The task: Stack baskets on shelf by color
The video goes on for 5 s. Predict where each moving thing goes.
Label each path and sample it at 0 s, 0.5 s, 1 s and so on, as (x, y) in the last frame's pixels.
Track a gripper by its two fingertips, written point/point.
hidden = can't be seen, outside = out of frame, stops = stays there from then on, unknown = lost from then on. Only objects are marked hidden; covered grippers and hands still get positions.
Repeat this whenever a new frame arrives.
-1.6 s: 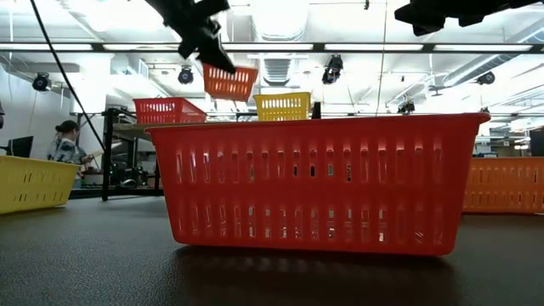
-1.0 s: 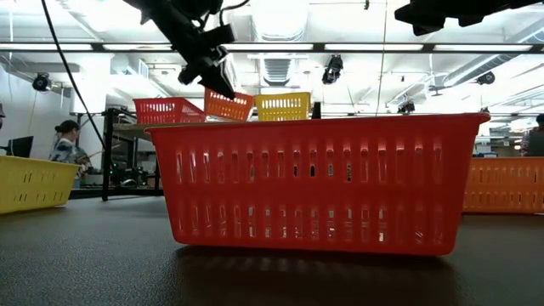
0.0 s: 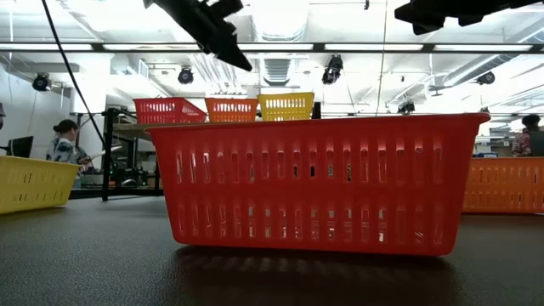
left gripper: (250, 71)/(252, 69) (250, 73)/(252, 70) (249, 74)/(252, 72) (253, 85)/(256, 83) (253, 95)/(256, 92) (253, 98)/(256, 95) (251, 101)/(254, 99) (239, 98)/(242, 95) (238, 90)/(242, 87) (221, 25)/(225, 23) outside
right gripper: (395, 18)/(394, 11) (395, 18)/(394, 11) (395, 18)/(394, 11) (396, 19)/(395, 12) (396, 20)/(395, 13) (396, 20)/(395, 13) (396, 20)/(395, 13) (396, 20)/(395, 13) (396, 20)/(395, 13) (395, 18)/(395, 11) (386, 24)/(384, 18)

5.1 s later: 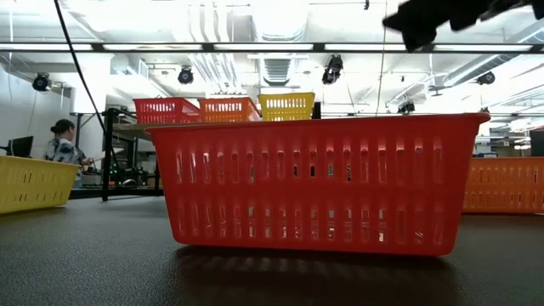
orange plastic basket: hidden hidden hidden hidden hidden (375, 112) (360, 47) (324, 30) (284, 22) (254, 24) (233, 48)
right gripper: (383, 25)/(382, 20) (394, 80)/(387, 76) (404, 135)/(392, 132) (398, 174)/(385, 170) (395, 168)/(391, 166) (382, 107)/(378, 105) (366, 37)/(363, 35) (328, 22)/(325, 19) (286, 15)/(283, 12) (256, 14)/(253, 12) (233, 45)/(230, 42)

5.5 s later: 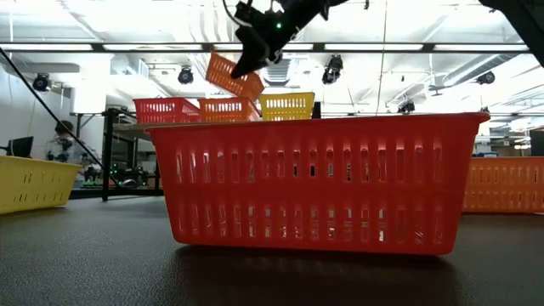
orange plastic basket: (235, 77) (232, 96) (232, 109) stops
right gripper: (234, 78)/(231, 76) (231, 91)/(228, 88) (227, 81)/(224, 78) (229, 104)/(225, 100) (224, 97)/(221, 94) (265, 64)/(261, 61) (308, 49)/(305, 39) (358, 55)/(348, 31) (436, 57)/(412, 34) outside outside

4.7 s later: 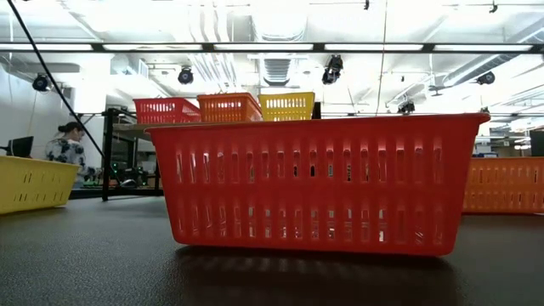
yellow plastic basket: hidden hidden hidden (524, 44) (391, 10) (303, 8) (287, 51) (286, 82) (287, 81) (287, 96) (286, 102)
right gripper: outside outside outside outside outside outside outside (289, 90)/(285, 88) (288, 89)/(285, 87) (287, 88)/(285, 84) (300, 56)/(296, 52)

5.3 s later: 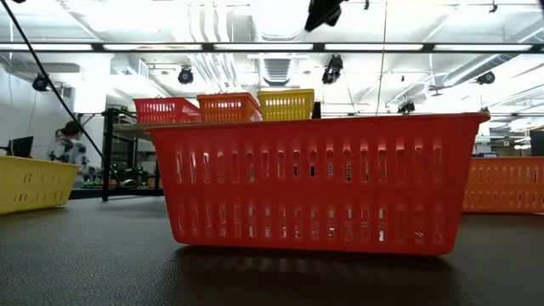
left gripper: outside outside outside outside (194, 33)/(200, 31) (180, 89)/(184, 85) (199, 62)/(202, 57) (227, 12)/(229, 4) (228, 9)/(229, 2) (228, 7)/(229, 1) (220, 4)/(222, 0)
right gripper: (309, 31)/(305, 29) (319, 28)/(315, 24) (328, 24)/(325, 19) (337, 20)/(335, 14) (367, 55)/(368, 34) (371, 65)/(373, 39) (380, 72)/(380, 48) (391, 81)/(390, 59) (443, 115)/(421, 84) (514, 157)/(455, 115) (524, 179)/(494, 157)

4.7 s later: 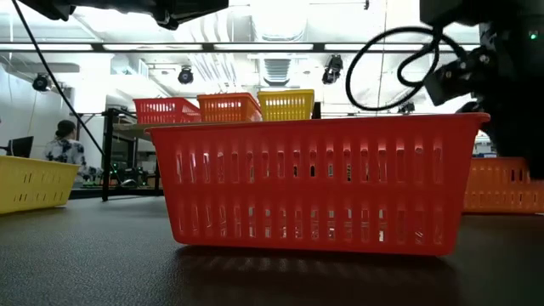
orange plastic basket: (507, 185) (502, 173) (406, 79) (321, 33) (261, 37) (243, 61) (241, 69) (239, 77) (233, 100) (231, 105) (231, 105)
left gripper: (228, 8)/(229, 1) (214, 1)/(218, 0) (201, 11)/(203, 5) (198, 10)/(201, 4) (190, 8)/(192, 2) (182, 6)/(184, 0) (181, 5)/(183, 0) (181, 5)/(183, 0) (182, 6)/(183, 1) (183, 7)/(184, 2) (192, 21)/(194, 16)
right gripper: (536, 179)/(472, 140) (516, 178)/(508, 168) (431, 69)/(426, 65) (330, 26)/(326, 23) (262, 39)/(258, 35) (240, 65)/(238, 62) (240, 74)/(237, 71) (239, 82)/(235, 79) (235, 75)/(232, 73) (261, 55)/(257, 52) (295, 47)/(292, 43)

